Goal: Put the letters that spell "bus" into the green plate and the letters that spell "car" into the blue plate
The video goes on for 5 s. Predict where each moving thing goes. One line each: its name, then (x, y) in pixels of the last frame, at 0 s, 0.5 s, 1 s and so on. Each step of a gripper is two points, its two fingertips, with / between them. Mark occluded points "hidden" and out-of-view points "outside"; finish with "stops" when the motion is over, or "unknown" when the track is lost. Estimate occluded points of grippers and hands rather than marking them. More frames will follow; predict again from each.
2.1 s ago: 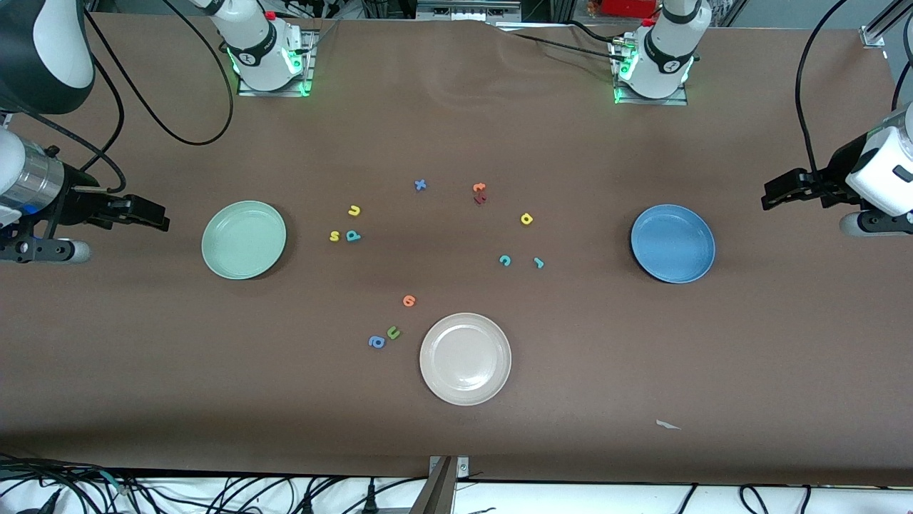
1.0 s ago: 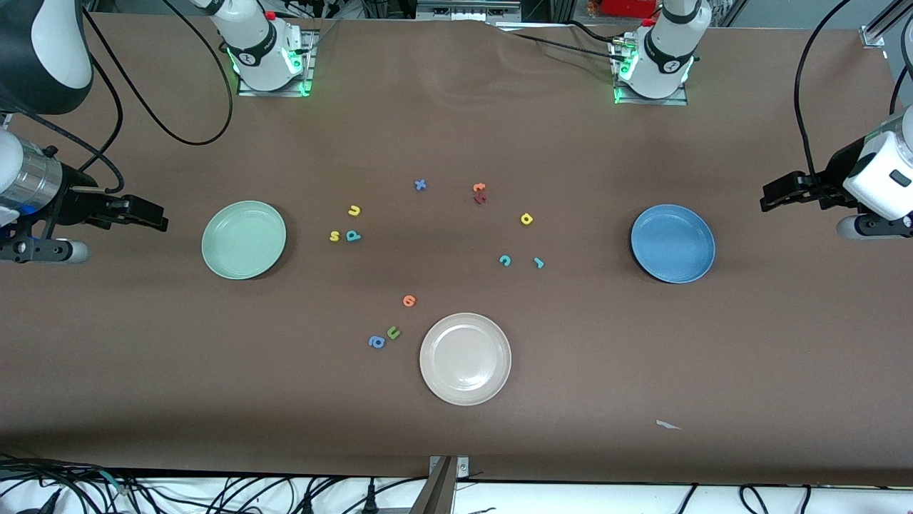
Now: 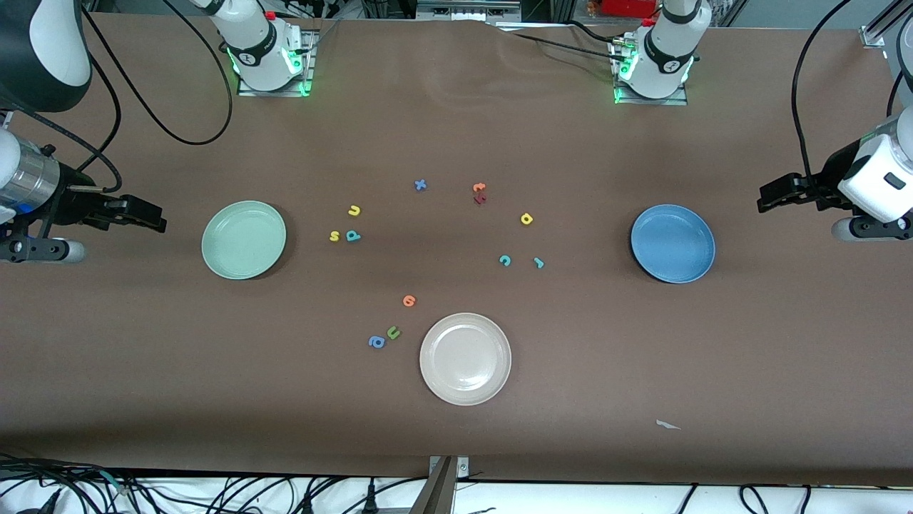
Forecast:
robot's left gripper: (759, 207)/(812, 205) (758, 208)/(811, 206) (758, 208)/(811, 206) (758, 208)/(811, 206) (758, 208)/(811, 206) (758, 208)/(811, 206) (757, 208)/(810, 206) (750, 212)/(803, 210) (678, 241)/(723, 240) (605, 252)/(645, 246) (549, 225)/(582, 216)
robot's right gripper: (112, 226)/(163, 227) (103, 224)/(154, 226) (95, 220)/(148, 222) (92, 219)/(144, 222) (93, 219)/(145, 222) (100, 219)/(151, 222) (112, 220)/(163, 222) (193, 215)/(242, 223) (287, 201)/(329, 219) (332, 199)/(366, 217) (330, 190)/(362, 202)

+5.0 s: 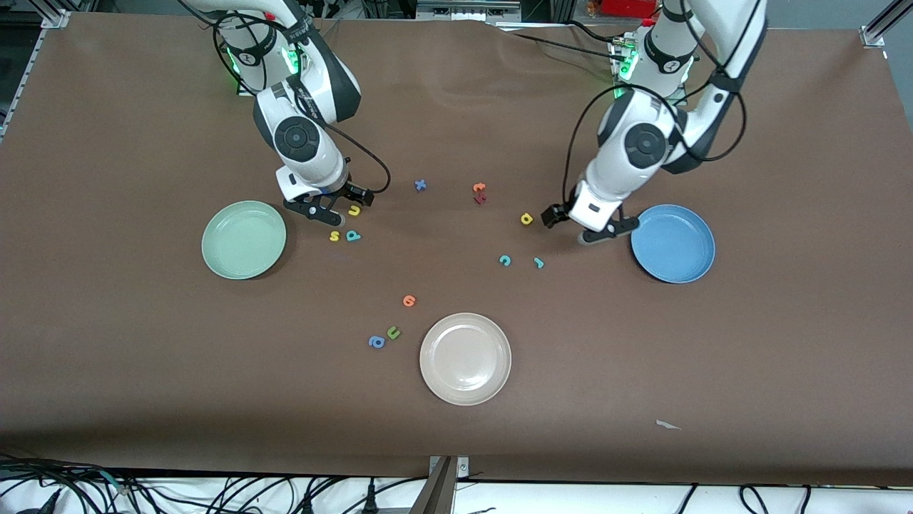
yellow letter u: (354, 210) (354, 210) (354, 210) (354, 210) (348, 209) (318, 203) hidden hidden (227, 237) stops
yellow letter a: (526, 218) (526, 218) hidden hidden hidden hidden hidden hidden hidden (670, 233) (647, 242)
robot's left gripper: (548, 224)/(581, 215) (517, 214)/(548, 202) (513, 223)/(543, 210) (515, 222)/(539, 212) (516, 220)/(532, 214) (518, 220)/(530, 215) (519, 220)/(528, 215) (539, 225)/(550, 221) (612, 231)/(625, 230) (663, 229)/(675, 229) (652, 229)/(681, 229)
robot's right gripper: (330, 190)/(363, 202) (335, 202)/(368, 209) (341, 206)/(367, 211) (347, 209)/(363, 212) (350, 209)/(360, 211) (302, 199)/(312, 201) (227, 216)/(238, 216) (216, 234)/(226, 233) (205, 231)/(236, 229) (243, 218)/(282, 220) (290, 224)/(327, 229)

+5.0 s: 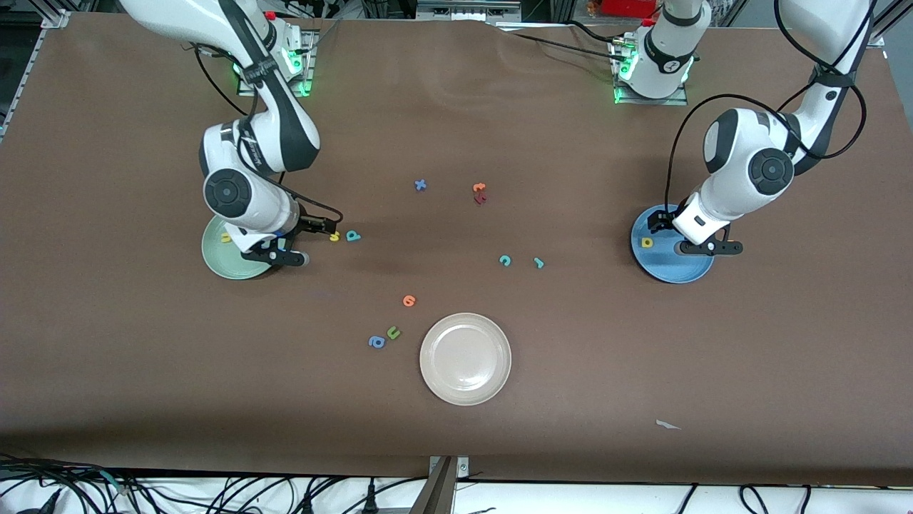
yellow letter s: (334, 236) (334, 236) (334, 236) (334, 236) (334, 236) hidden hidden hidden hidden (244, 231) (244, 231)
robot's left gripper: (652, 229)/(681, 229) (590, 237)/(625, 232) (543, 256)/(576, 243) (529, 268)/(559, 253) (526, 264)/(551, 252) (530, 263)/(546, 254) (532, 263)/(545, 256) (535, 263)/(543, 258) (537, 263)/(543, 260) (565, 259)/(572, 256) (632, 243)/(640, 243)
robot's right gripper: (290, 225)/(327, 230) (306, 230)/(339, 235) (315, 231)/(341, 235) (319, 234)/(343, 237) (329, 236)/(340, 237) (306, 229)/(317, 230) (238, 229)/(250, 230) (232, 230)/(247, 230) (249, 221)/(285, 224) (314, 222)/(349, 230) (337, 224)/(367, 240)

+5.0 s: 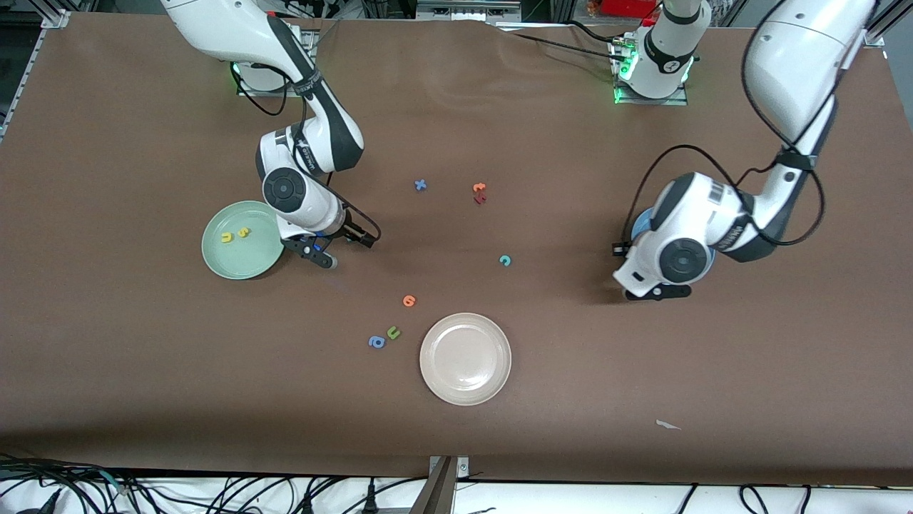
robot's left gripper: (634, 243)/(641, 243) (659, 239)/(671, 240) (616, 244)/(652, 243) (533, 250)/(566, 238) (503, 263)/(533, 246) (495, 267)/(524, 250) (495, 262)/(521, 248) (502, 263)/(517, 255) (505, 262)/(516, 256) (506, 262)/(514, 257) (520, 265)/(528, 260)
robot's right gripper: (337, 224)/(366, 241) (333, 226)/(358, 247) (339, 222)/(362, 245) (346, 225)/(362, 241) (352, 230)/(359, 237) (347, 219)/(354, 225) (270, 211)/(280, 216) (245, 221)/(254, 225) (249, 222)/(259, 226) (256, 221)/(267, 226) (240, 214)/(273, 227)

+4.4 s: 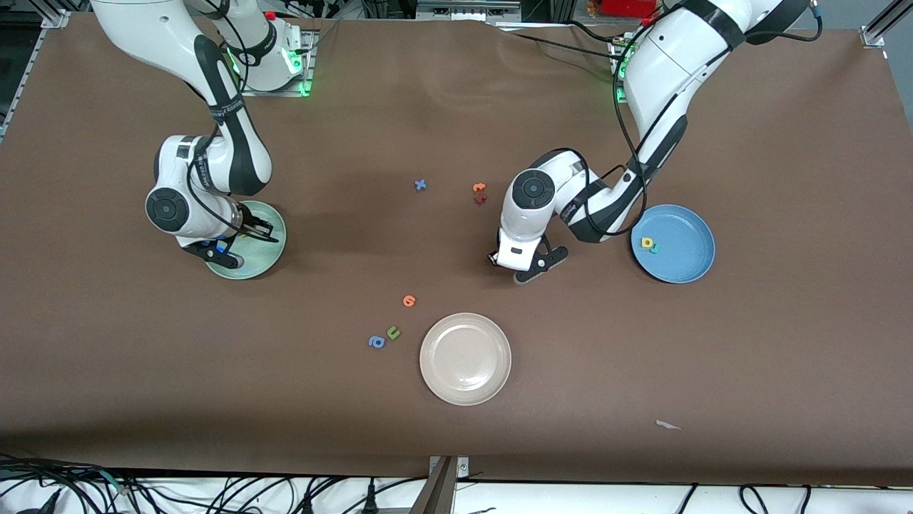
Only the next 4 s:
robot's left gripper: (506, 262)/(515, 257) (509, 262)/(517, 258) (571, 261)/(580, 257) (656, 246)/(667, 246) (665, 238)/(688, 242) (670, 242)/(708, 248) (701, 239)/(740, 241) (764, 211)/(815, 214) (774, 195)/(832, 200)
robot's right gripper: (256, 222)/(265, 225) (246, 218)/(273, 229) (216, 200)/(255, 213) (156, 185)/(206, 194) (135, 184)/(187, 193) (114, 191)/(167, 198) stops

